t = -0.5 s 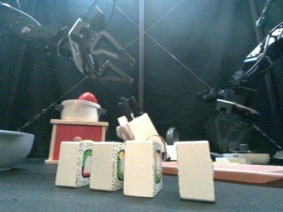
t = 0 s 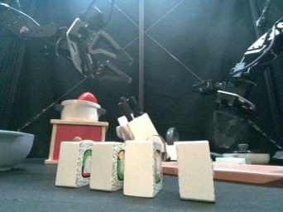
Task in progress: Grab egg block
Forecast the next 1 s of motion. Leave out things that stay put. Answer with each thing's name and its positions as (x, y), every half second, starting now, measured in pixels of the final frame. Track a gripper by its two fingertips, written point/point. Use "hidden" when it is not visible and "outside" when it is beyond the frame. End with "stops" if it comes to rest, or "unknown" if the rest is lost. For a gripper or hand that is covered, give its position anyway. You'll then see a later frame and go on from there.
robot's right gripper: (213, 137)/(223, 140) (217, 149)/(226, 149) (217, 156)/(225, 154)

